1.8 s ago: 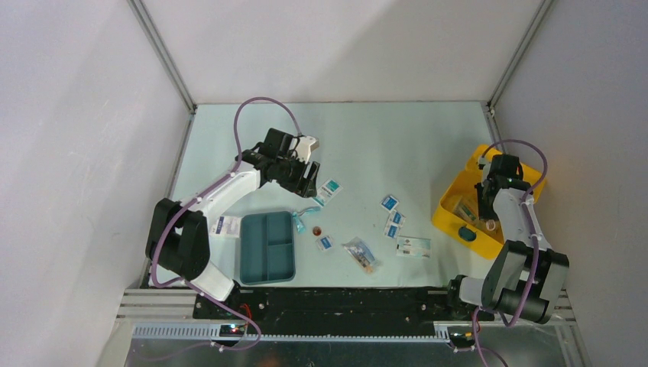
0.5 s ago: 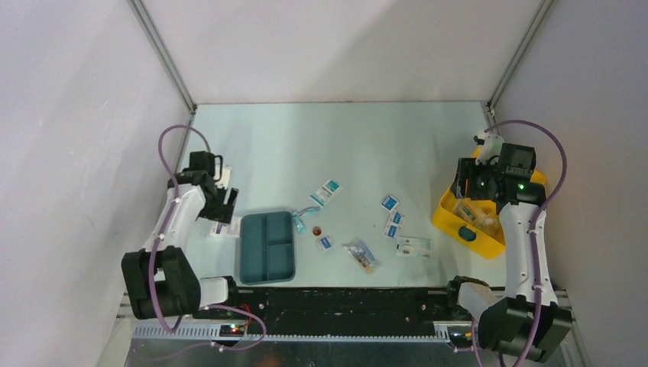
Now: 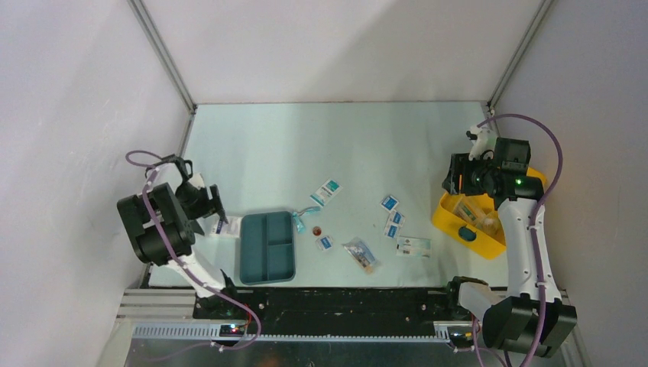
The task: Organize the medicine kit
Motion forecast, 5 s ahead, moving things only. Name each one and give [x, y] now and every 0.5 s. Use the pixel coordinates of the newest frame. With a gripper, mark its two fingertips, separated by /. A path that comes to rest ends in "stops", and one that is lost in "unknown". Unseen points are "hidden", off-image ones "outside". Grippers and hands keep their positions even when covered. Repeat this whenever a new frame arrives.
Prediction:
white gauze packet: [226, 227] [235, 213] [235, 213] [235, 213] [235, 210] [246, 199] [291, 188] [312, 191] [320, 191] [346, 181] [400, 180]
robot's left gripper: [205, 233]/[226, 222] [219, 215]/[220, 214] [212, 210]/[225, 201] [214, 224]/[228, 212] [223, 213]/[225, 211] [232, 190]/[232, 190] [282, 166]/[282, 166] [305, 183]/[305, 183] [311, 178]/[311, 178] [308, 169]/[314, 176] [298, 161]/[308, 169]
robot's right gripper: [443, 184]/[461, 183] [444, 185]/[462, 183] [446, 185]/[465, 184] [446, 185]/[464, 184] [446, 185]/[464, 185] [443, 184]/[461, 182] [383, 155]/[398, 145] [333, 179]/[342, 164] [314, 185]/[320, 177] [320, 181]/[321, 179] [416, 162]/[418, 160]

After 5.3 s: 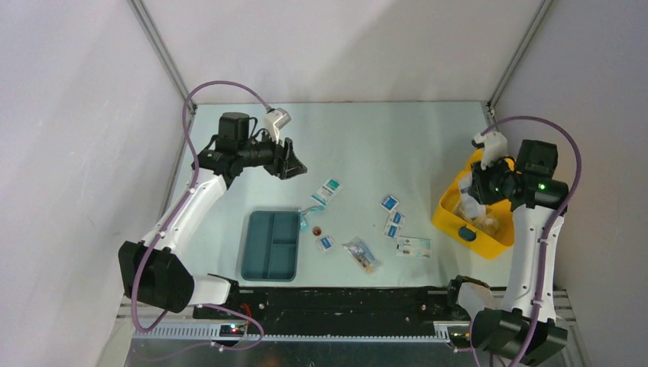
white gauze packet: [471, 198] [485, 213] [489, 217] [490, 217] [491, 217] [491, 214] [491, 214] [491, 214] [491, 214] [491, 214] hidden
clear bag of swabs: [361, 255] [361, 255] [361, 255] [361, 255] [361, 255] [361, 255] [361, 255] [361, 255] [363, 256] [369, 245] hidden
robot's left gripper: [296, 161]/[306, 169] [297, 165]/[307, 173] [296, 166]/[307, 174] [295, 167]/[306, 175] [294, 167]/[305, 175] [293, 166]/[304, 174] [273, 162]/[290, 170] [254, 167]/[274, 174] [249, 170]/[269, 176] [250, 170]/[270, 176] [256, 168]/[275, 173]
robot's right gripper: [470, 190]/[474, 189] [482, 205]/[485, 203] [483, 209]/[487, 206] [481, 213]/[487, 209] [484, 210]/[493, 204] [488, 204]/[501, 196] [429, 179]/[453, 169] [360, 246]/[370, 229] [352, 265]/[362, 250] [360, 248]/[364, 242] [401, 194]/[402, 193]

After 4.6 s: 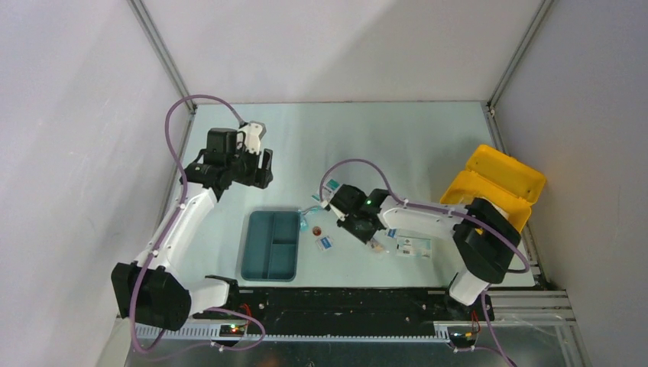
teal divided tray: [270, 245] [270, 245] [270, 245] [270, 245] [270, 245] [270, 245] [270, 245] [270, 245] [265, 243] [252, 236] [252, 236]
clear bag of swabs: [372, 240] hidden hidden hidden hidden [471, 215] stops
robot's left gripper: [251, 171]/[271, 177] [258, 167]/[277, 172] [261, 169]/[279, 173] [262, 169]/[280, 173] [262, 169]/[280, 173] [262, 170]/[280, 174] [255, 187]/[271, 192] [262, 221]/[272, 224] [270, 229]/[273, 230] [267, 208]/[267, 208] [254, 211]/[262, 220]
robot's right gripper: [364, 237]/[367, 233] [422, 182]/[424, 182] [489, 177]/[490, 176] [485, 205]/[485, 204] [474, 217]/[479, 211] [472, 210]/[484, 199] [450, 186]/[464, 181] [426, 185]/[438, 179] stops

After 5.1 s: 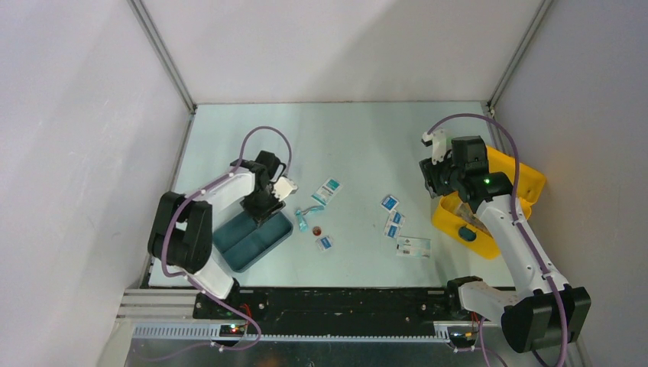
teal divided tray: [252, 236] [252, 236] [252, 236] [256, 233] [271, 236] [296, 233] [307, 231] [309, 230] [309, 230] [309, 230] [306, 224]
light blue wrapped strip: [307, 215] [307, 215] [307, 215] [307, 215] [307, 215] hidden [344, 211] stops
small round red tin: [317, 231] [317, 231] [317, 231] [317, 231] [322, 231] [337, 232] hidden hidden hidden hidden hidden
small blue and white wipe packet: [325, 243] [325, 243] [325, 243] [325, 243] [329, 243] [343, 242] [349, 242] stops
robot's left gripper: [252, 217]/[260, 226] [244, 232]/[249, 239] [248, 238]/[248, 238] [249, 233]/[249, 233] [259, 239]/[259, 239] [288, 234]/[288, 234] [297, 229]/[299, 238] [263, 200]/[274, 212] [236, 191]/[255, 192] stops
robot's right gripper: [426, 185]/[439, 179] [426, 185]/[438, 179] [425, 185]/[438, 179] [424, 185]/[436, 179] [422, 183]/[434, 176] [423, 183]/[435, 176] [410, 186]/[424, 174] [357, 207]/[364, 187] [315, 231]/[315, 218] [313, 233]/[311, 224] [313, 228]/[313, 228]

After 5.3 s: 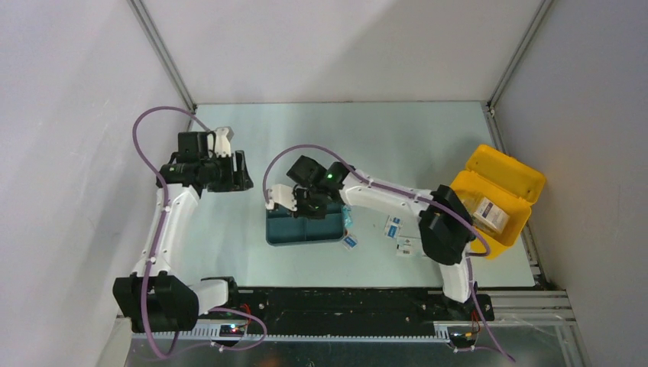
teal divided tray: [305, 220] [380, 182] [466, 181] [483, 191] [483, 200] [485, 201] [484, 201] [484, 202] stops
robot's right gripper: [310, 217]/[310, 217] [376, 175]/[376, 175] [489, 175]/[489, 175] [494, 194]/[494, 194] [493, 198]/[493, 198] [494, 202]/[494, 202] [489, 205]/[489, 205] stops

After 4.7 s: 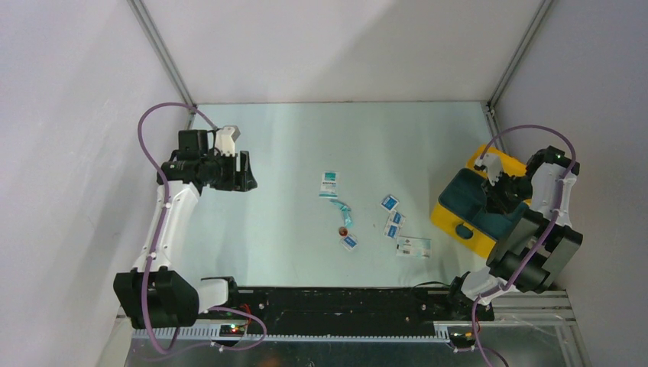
teal and white sachet: [328, 185] [328, 185] [328, 185] [328, 185] [328, 185] [328, 185] [324, 186] [332, 180] [360, 169] [435, 183] [470, 203]
robot's left gripper: [237, 182]/[256, 184] [236, 181]/[254, 183] [260, 175]/[278, 181] [274, 181]/[291, 181] [272, 181]/[291, 181] [284, 198]/[299, 192] [247, 187]/[259, 174] [240, 188]/[250, 174] stops
robot's right gripper: [485, 210]/[486, 209] [489, 204]/[497, 197] [427, 190]/[442, 169] [361, 202]/[370, 190] [337, 190]/[351, 182] [325, 189]/[342, 184] [323, 188]/[333, 183] [327, 186]/[327, 186] [360, 170]/[360, 170] [458, 159]/[458, 159] [467, 195]/[467, 195]

